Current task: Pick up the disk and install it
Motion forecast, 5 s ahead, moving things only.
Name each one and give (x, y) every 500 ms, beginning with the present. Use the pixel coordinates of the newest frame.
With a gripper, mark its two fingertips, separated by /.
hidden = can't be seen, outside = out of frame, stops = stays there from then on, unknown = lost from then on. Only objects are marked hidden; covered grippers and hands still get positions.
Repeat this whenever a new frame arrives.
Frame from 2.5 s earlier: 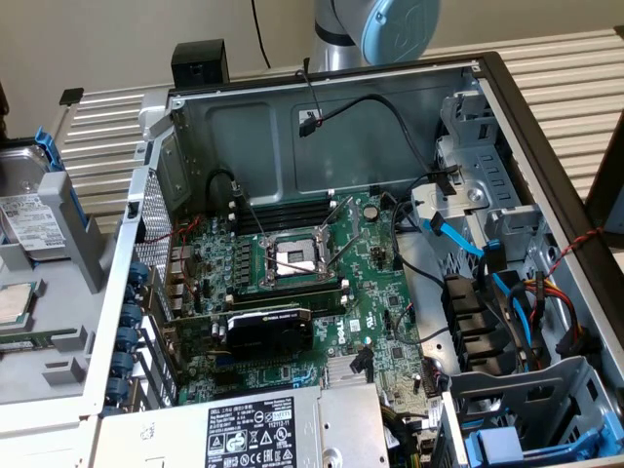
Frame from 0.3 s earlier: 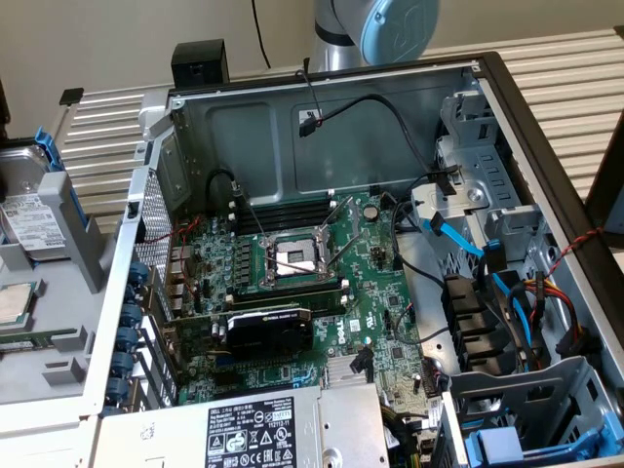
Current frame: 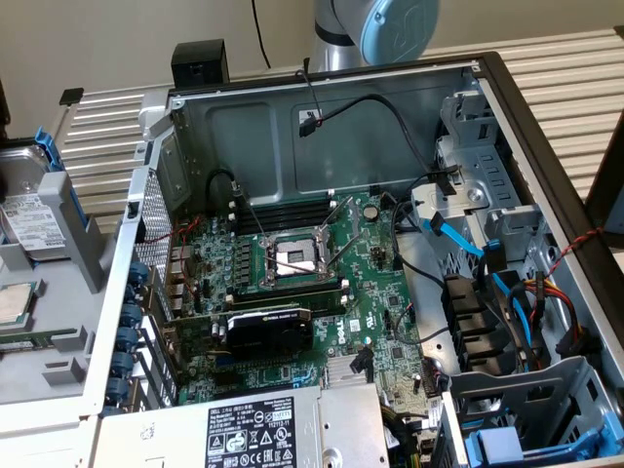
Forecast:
hard disk in blue caddy: (22, 203) (22, 203) (22, 203) (22, 203) (22, 203) (22, 203) (22, 202) (21, 197) (21, 193) (21, 189) (19, 183)
black robot gripper: (0, 198)/(2, 170) (0, 198)/(2, 170) (0, 198)/(3, 174) (1, 198)/(4, 178) (1, 199)/(4, 181) (1, 199)/(4, 182) (0, 197)/(4, 180) (0, 192)/(4, 176) (0, 188)/(4, 171) (0, 184)/(3, 167) (0, 177)/(1, 161)

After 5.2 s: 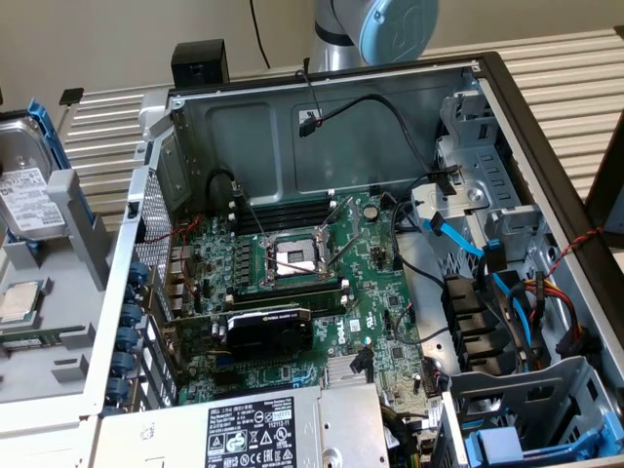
hard disk in blue caddy: (18, 180) (14, 165) (10, 151) (7, 136) (6, 114) (7, 92) (7, 69) (8, 46) (12, 31) (19, 21) (26, 10)

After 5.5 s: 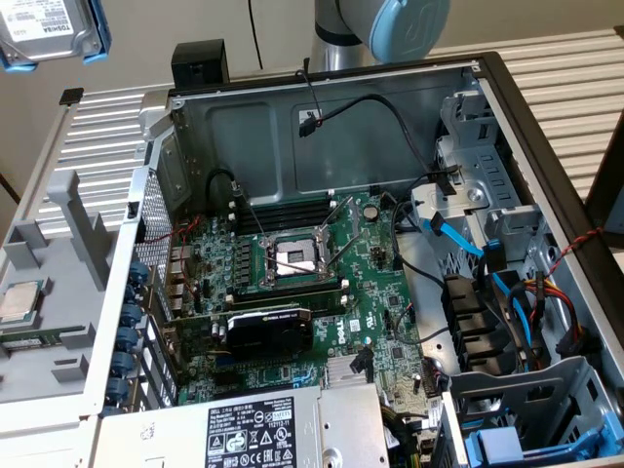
hard disk in blue caddy: (33, 0) (43, 0) (53, 0) (66, 0) (81, 0) (96, 0) (107, 0) (118, 1) (132, 4) (150, 7) (170, 8)

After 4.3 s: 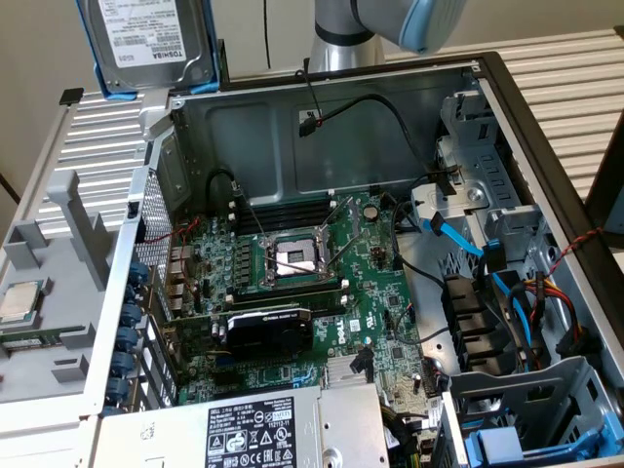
hard disk in blue caddy: (142, 7) (162, 8) (182, 9) (203, 10) (221, 11) (239, 12) (257, 13) (273, 16) (281, 31) (289, 45) (297, 59)

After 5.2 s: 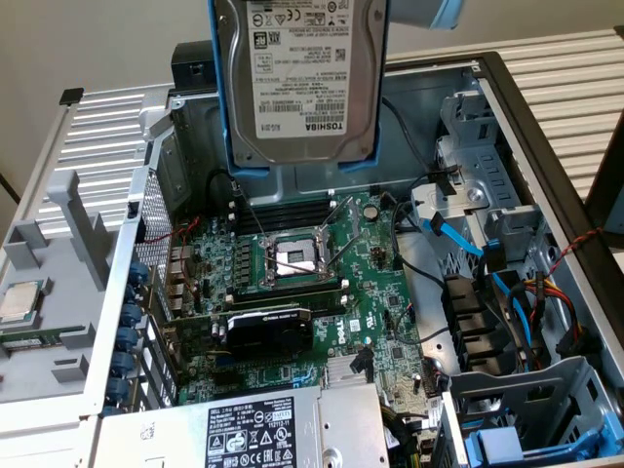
hard disk in blue caddy: (300, 64) (328, 65) (356, 65) (384, 66) (412, 66) (438, 66) (463, 67) (488, 70) (505, 84) (527, 97) (544, 103)
black robot gripper: outside outside outside outside outside outside outside outside (484, 2)/(476, 0) (503, 12)/(494, 5) (521, 20)/(511, 12)

